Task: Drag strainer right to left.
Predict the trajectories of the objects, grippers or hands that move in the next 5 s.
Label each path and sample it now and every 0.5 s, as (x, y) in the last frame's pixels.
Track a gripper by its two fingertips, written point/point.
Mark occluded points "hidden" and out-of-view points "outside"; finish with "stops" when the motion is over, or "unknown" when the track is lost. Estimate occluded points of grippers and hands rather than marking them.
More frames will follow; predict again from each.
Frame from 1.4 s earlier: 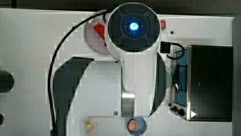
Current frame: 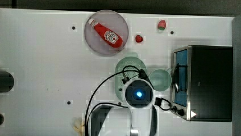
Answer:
green oval strainer: (131, 79) (131, 79) (131, 79) (131, 79) (128, 78) (116, 82) (103, 86) (93, 87) (82, 85) (63, 84) (55, 85)
gripper: (136, 103)/(127, 85) (131, 89)/(127, 72) (127, 88)/(125, 72) (123, 90)/(122, 75) (116, 86)/(113, 71) (104, 88)/(104, 73) (89, 93)/(88, 78) (81, 93)/(80, 78) (74, 90)/(74, 75) (53, 88)/(54, 73) (45, 93)/(45, 77)

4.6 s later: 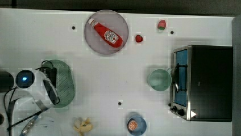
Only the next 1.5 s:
gripper: (48, 91)/(49, 75) (44, 93)/(44, 77) (45, 99)/(46, 83) (48, 97)/(44, 76)

